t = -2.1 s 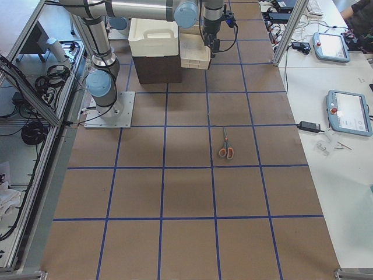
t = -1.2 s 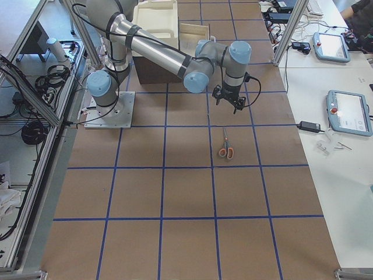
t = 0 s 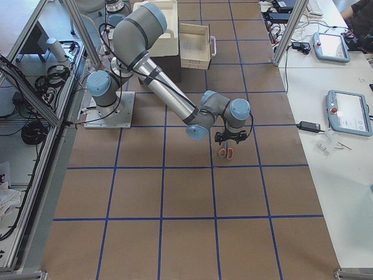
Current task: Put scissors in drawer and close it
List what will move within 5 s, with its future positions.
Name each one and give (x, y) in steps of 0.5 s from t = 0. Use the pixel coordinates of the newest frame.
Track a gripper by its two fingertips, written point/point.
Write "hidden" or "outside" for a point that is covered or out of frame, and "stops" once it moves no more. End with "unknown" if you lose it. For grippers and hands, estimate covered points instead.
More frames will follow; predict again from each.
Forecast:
orange-handled scissors: (226, 146) (226, 146) (225, 132) (224, 117) (222, 103) (212, 76) (201, 48) (195, 40) (192, 42) (192, 43) (193, 45)
left gripper: (238, 143)/(220, 144) (231, 146)/(221, 146) (228, 132)/(221, 132) (227, 116)/(221, 116) (225, 100)/(220, 100) (214, 74)/(210, 74) (203, 46)/(199, 46) (198, 38)/(194, 38) (195, 40)/(191, 40) (194, 42)/(190, 42) (195, 43)/(191, 43)

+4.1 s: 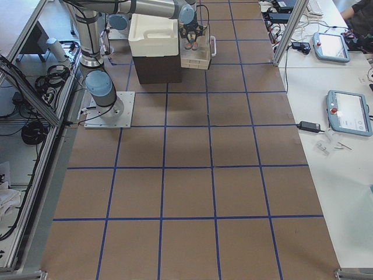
left gripper: (194, 40)/(190, 40) (195, 42)/(190, 42) (195, 44)/(191, 44) (196, 45)/(191, 45) (199, 45)/(191, 44) (205, 41)/(193, 40) (210, 38)/(195, 36) (212, 38)/(197, 34) (210, 42)/(200, 37) (207, 47)/(203, 39) (205, 49)/(205, 40)

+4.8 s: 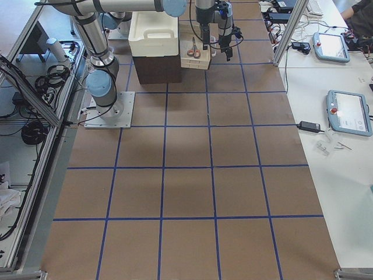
orange-handled scissors: (194, 48) (194, 48) (194, 48) (191, 48) (185, 48) (180, 48) hidden hidden hidden hidden hidden
wooden drawer with white handle: (195, 46) (195, 46) (195, 46) (192, 46) (187, 45) (181, 45) (176, 45) (170, 44) stops
right gripper: (228, 61)/(227, 57) (224, 62)/(223, 58) (219, 63)/(219, 59) (214, 62)/(214, 58) (209, 60)/(209, 56) (204, 57)/(204, 53) (198, 52)/(198, 49) (192, 48)/(192, 44) outside outside outside

